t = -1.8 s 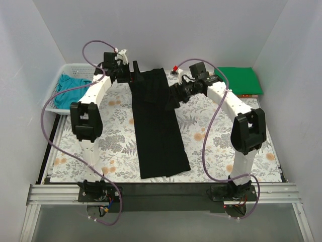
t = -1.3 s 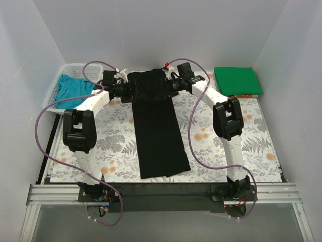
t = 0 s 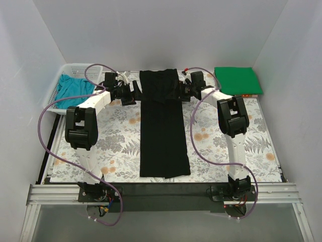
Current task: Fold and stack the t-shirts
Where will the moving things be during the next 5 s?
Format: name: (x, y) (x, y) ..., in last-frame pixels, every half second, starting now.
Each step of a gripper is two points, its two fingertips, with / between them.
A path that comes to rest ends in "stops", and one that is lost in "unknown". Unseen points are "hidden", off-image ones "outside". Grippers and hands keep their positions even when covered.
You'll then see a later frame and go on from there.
black t-shirt: (163, 124) (163, 124) (163, 124) (163, 124) (163, 124) (163, 124) (163, 124) (163, 124) (163, 124) (163, 119) (162, 110)
robot's left gripper: (136, 103)/(146, 99) (134, 102)/(146, 100) (122, 92)/(135, 107) (137, 154)/(136, 172) (146, 177)/(144, 185) (146, 175)/(144, 183) (146, 175)/(144, 182) (146, 173)/(144, 181) (147, 173)/(146, 175) (148, 164)/(148, 166) (145, 129)/(145, 130)
robot's right gripper: (167, 98)/(177, 100) (168, 94)/(178, 96) (190, 97)/(200, 80) (192, 165)/(188, 147) (193, 182)/(187, 173) (191, 176)/(187, 170) (191, 175)/(188, 170) (188, 171)/(188, 171) (187, 170)/(187, 170) (186, 160)/(186, 160) (185, 130)/(185, 130)

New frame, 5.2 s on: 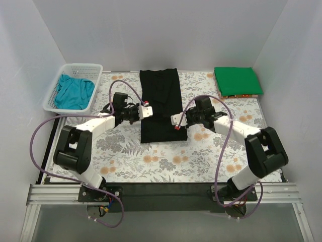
black t-shirt: (162, 106) (162, 105) (161, 103) (161, 102) (161, 102) (161, 102) (161, 105) (160, 115) (158, 132) (157, 138) (157, 147)
robot's left gripper: (145, 116)/(145, 117) (144, 102)/(144, 105) (137, 99)/(140, 109) (146, 129)/(147, 137) (145, 131)/(146, 139) (145, 132)/(146, 134) (145, 128)/(145, 129) (140, 144)/(140, 145) (137, 120)/(138, 121) (138, 121)/(138, 122) (137, 138)/(137, 139)
robot's right gripper: (183, 115)/(183, 115) (179, 101)/(179, 100) (185, 103)/(185, 93) (182, 129)/(181, 124) (184, 135)/(183, 130) (183, 131)/(183, 131) (184, 129)/(184, 129) (185, 142)/(185, 142) (183, 126)/(183, 126) (177, 122)/(177, 122) (176, 137)/(176, 137)

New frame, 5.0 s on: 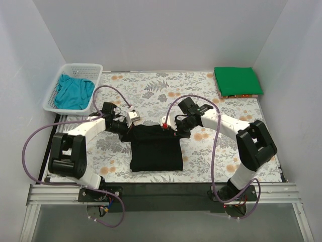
black t-shirt: (156, 148) (156, 150) (156, 150) (156, 150) (156, 150) (155, 149) (154, 148) (154, 148) (153, 145) (152, 142) (152, 141)
robot's left gripper: (137, 140)/(137, 140) (145, 134)/(146, 143) (155, 134)/(156, 142) (157, 137)/(157, 140) (157, 136)/(157, 137) (153, 128)/(153, 128) (153, 129)/(154, 130) (154, 129)/(154, 131) (155, 122)/(155, 123) (154, 117)/(154, 118) (153, 101)/(157, 107)
robot's right gripper: (176, 138)/(176, 138) (167, 120)/(168, 119) (157, 127)/(157, 127) (157, 135)/(158, 135) (157, 135)/(157, 135) (157, 136)/(158, 135) (157, 127)/(157, 127) (156, 131)/(157, 131) (157, 133)/(157, 133) (156, 133)/(157, 133) (170, 101)/(175, 99)

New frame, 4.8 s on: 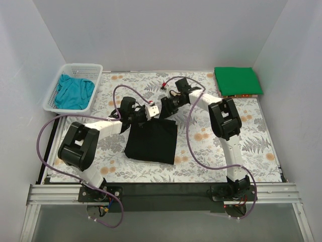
black t-shirt: (152, 141) (152, 141) (152, 141) (152, 141) (152, 141) (152, 141) (152, 141) (151, 137) (152, 139) (153, 139) (159, 135)
robot's left gripper: (153, 117)/(154, 119) (148, 100)/(153, 105) (144, 124)/(149, 125) (136, 115)/(142, 116) (132, 117)/(137, 118) (131, 118)/(137, 118) (134, 119)/(135, 119) (134, 109)/(135, 109) (137, 113)/(139, 113) (132, 105)/(139, 107) (135, 116)/(141, 117)
robot's right gripper: (159, 119)/(163, 117) (175, 102)/(180, 99) (172, 124)/(177, 122) (172, 124)/(173, 124) (172, 124)/(172, 124) (172, 124)/(172, 124) (172, 124)/(172, 124) (175, 126)/(175, 126) (177, 129)/(177, 129) (177, 127)/(177, 127) (183, 129)/(183, 129)

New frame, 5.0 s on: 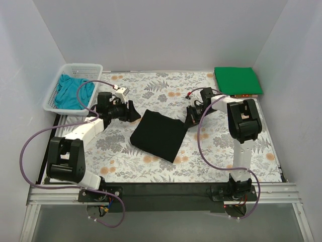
black t-shirt: (159, 136) (162, 126) (166, 120) stops
robot's left gripper: (135, 115)/(141, 116) (142, 121)/(146, 120) (150, 115)/(154, 113) (153, 110)/(156, 107) (142, 108)/(147, 106) (151, 124)/(155, 122) (158, 133)/(163, 127) (151, 135)/(156, 131) (154, 140)/(159, 135) (155, 121)/(159, 117) (156, 112)/(160, 106)
robot's right gripper: (183, 128)/(183, 128) (181, 112)/(181, 112) (179, 102)/(185, 100) (173, 105)/(178, 105) (176, 109)/(181, 109) (175, 126)/(178, 127) (172, 133)/(176, 137) (178, 132)/(181, 135) (173, 137)/(176, 140) (173, 116)/(177, 117) (171, 103)/(175, 105)

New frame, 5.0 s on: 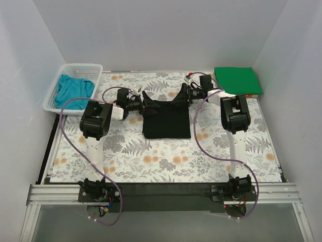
black t-shirt: (167, 119) (167, 118) (167, 118) (167, 118) (167, 118) (167, 119) (169, 119) (170, 119) (171, 119) (171, 118) (174, 114)
robot's left gripper: (156, 112)/(160, 106) (144, 101)/(150, 96) (176, 112)/(180, 120) (186, 136)/(187, 144) (187, 133)/(188, 137) (189, 135)/(189, 136) (191, 131)/(191, 132) (193, 127)/(193, 128) (193, 125)/(193, 126) (193, 125)/(193, 126) (167, 109)/(178, 119)
robot's right gripper: (171, 103)/(175, 105) (176, 91)/(182, 93) (198, 103)/(208, 104) (200, 121)/(209, 127) (200, 122)/(208, 128) (196, 124)/(203, 131) (189, 124)/(195, 132) (184, 120)/(189, 127) (183, 116)/(188, 123) (183, 118)/(185, 120) (188, 105)/(188, 105)

